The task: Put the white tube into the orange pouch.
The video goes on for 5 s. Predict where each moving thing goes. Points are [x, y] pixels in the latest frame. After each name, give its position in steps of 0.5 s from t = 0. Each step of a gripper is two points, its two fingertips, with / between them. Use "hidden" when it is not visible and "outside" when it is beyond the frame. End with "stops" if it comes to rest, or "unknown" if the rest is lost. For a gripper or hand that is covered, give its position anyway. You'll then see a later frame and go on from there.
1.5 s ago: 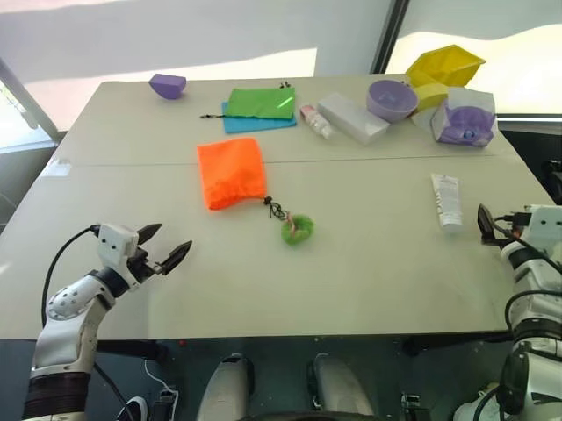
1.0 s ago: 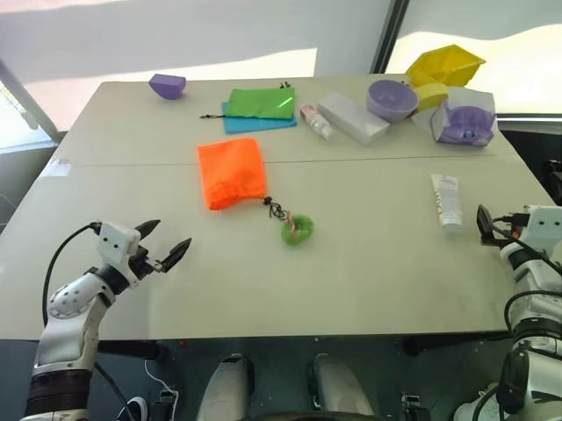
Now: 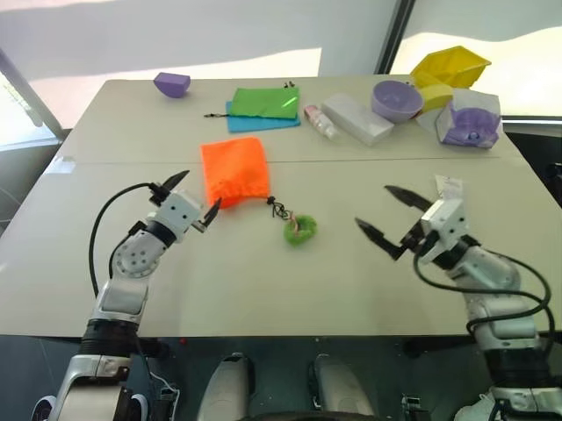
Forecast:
white tube: [449, 203] [449, 203] [449, 203] [449, 203] [449, 203] [449, 203] [449, 202] [426, 197] [329, 196] [274, 218] [267, 220]
fuzzy green ring charm: [298, 229] [298, 229] [298, 229] [298, 229] [298, 229] [298, 229] [298, 229] [298, 229] [295, 226] [290, 218] [292, 215]
left gripper: [190, 170]/[221, 197] [199, 180]/[222, 199] [209, 189]/[222, 200] [220, 195]/[224, 198] [221, 202]/[226, 205] [224, 206]/[228, 210] [225, 206]/[229, 210] [225, 207]/[229, 210] [227, 207]/[231, 210] [232, 207]/[236, 210] [232, 207]/[236, 210]
right gripper: [355, 218]/[385, 186] [348, 222]/[377, 190] [341, 227]/[369, 194] [335, 230]/[363, 197] [373, 206]/[409, 185] [421, 192]/[467, 181] [436, 215]/[476, 209] [418, 217]/[444, 212] [331, 219]/[355, 207] [280, 237]/[300, 224] [276, 239]/[295, 224]

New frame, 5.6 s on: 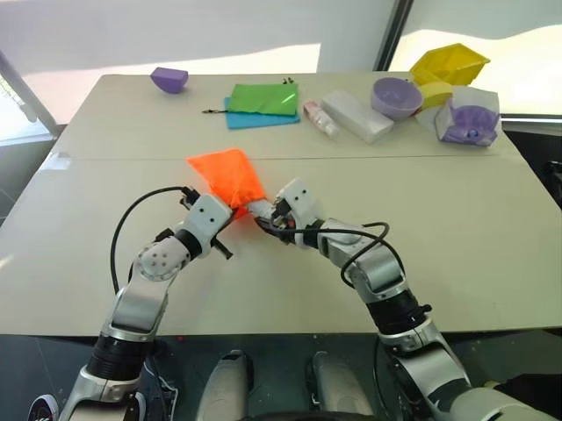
white tube: [245, 199] [231, 195] [217, 193] [213, 196] [211, 199] [210, 203] [210, 204] [209, 205] [209, 205] [210, 206] [214, 208]
orange drawstring pouch: [228, 180] [220, 181] [210, 183] [206, 184] [203, 185] [203, 187] [204, 189] [205, 189] [205, 189] [205, 191] [207, 199]
fuzzy green ring charm: hidden hidden [290, 214] [290, 214] [289, 215] hidden hidden [288, 213] [288, 211] [291, 205] [301, 211]
left gripper: [234, 206]/[238, 210] [230, 205]/[234, 209] [224, 206]/[229, 209] [219, 211]/[224, 214] [215, 215]/[220, 218] [213, 218]/[218, 221] [214, 220]/[218, 223] [215, 220]/[220, 224] [215, 220]/[220, 224] [214, 224]/[219, 227] [212, 236]/[217, 239]
right gripper: [255, 218]/[271, 205] [240, 217]/[254, 203] [224, 215]/[236, 202] [218, 218]/[231, 204] [212, 222]/[227, 204] [212, 224]/[232, 199] [231, 220]/[253, 195] [262, 220]/[282, 198] [276, 221]/[292, 202] [286, 213]/[293, 207] [296, 220]/[304, 212]

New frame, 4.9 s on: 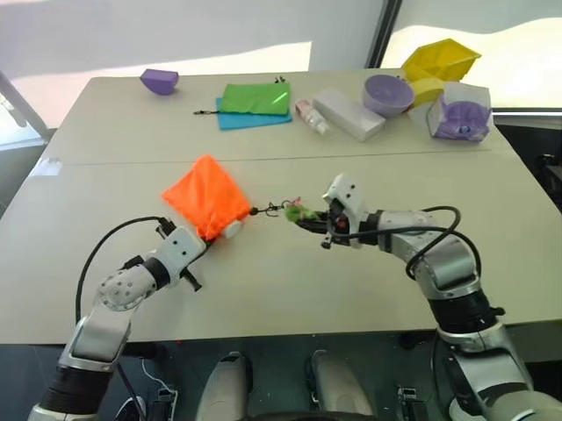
orange drawstring pouch: [206, 198] [211, 201] [215, 201] [221, 201] [223, 200] [222, 199] [222, 199] [222, 199] [222, 199] [221, 199] [216, 201]
fuzzy green ring charm: [300, 213] [306, 203] [304, 202] [301, 200] [299, 197] [297, 195] [296, 194] [296, 191] [297, 187] [300, 181] [316, 165]
left gripper: [212, 236]/[216, 239] [212, 235]/[222, 239] [224, 216]/[236, 230] [238, 195]/[248, 215] [263, 188]/[270, 210] [268, 202]/[274, 224] [273, 202]/[278, 216] [274, 206]/[276, 215] [272, 207]/[274, 215] [269, 209]/[270, 216] [255, 213]/[257, 220]
right gripper: [295, 222]/[303, 214] [299, 211]/[307, 203] [297, 210]/[305, 202] [295, 209]/[303, 201] [293, 206]/[300, 198] [292, 203]/[299, 196] [291, 203]/[298, 196] [291, 199]/[298, 192] [292, 195]/[299, 188] [296, 188]/[303, 182] [309, 170]/[317, 165]

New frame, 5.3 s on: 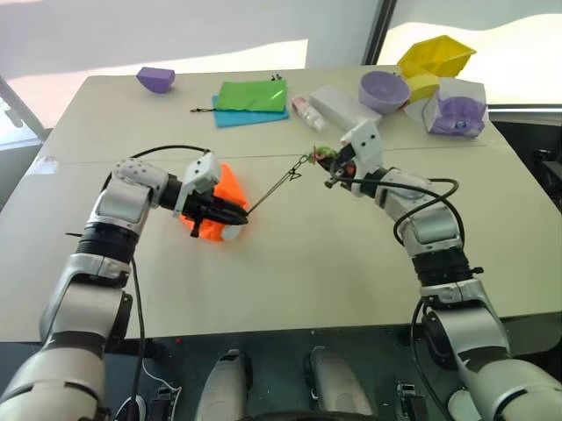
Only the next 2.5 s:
white tube: [217, 210] [215, 200] [220, 202] [227, 212] [230, 218] [231, 218]
orange drawstring pouch: [213, 203] [209, 196] [214, 198] [223, 206] stops
fuzzy green ring charm: [325, 156] [331, 146] [330, 142] [322, 166] [316, 189] [316, 193]
left gripper: [247, 215]/[249, 222] [244, 192]/[244, 199] [247, 193]/[248, 200] [257, 205]/[259, 218] [232, 193]/[241, 216] [164, 206]/[187, 225]
right gripper: [317, 160]/[325, 154] [324, 150]/[332, 144] [326, 146]/[334, 141] [315, 172]/[328, 161] [322, 205]/[341, 184] [347, 229]/[368, 201]

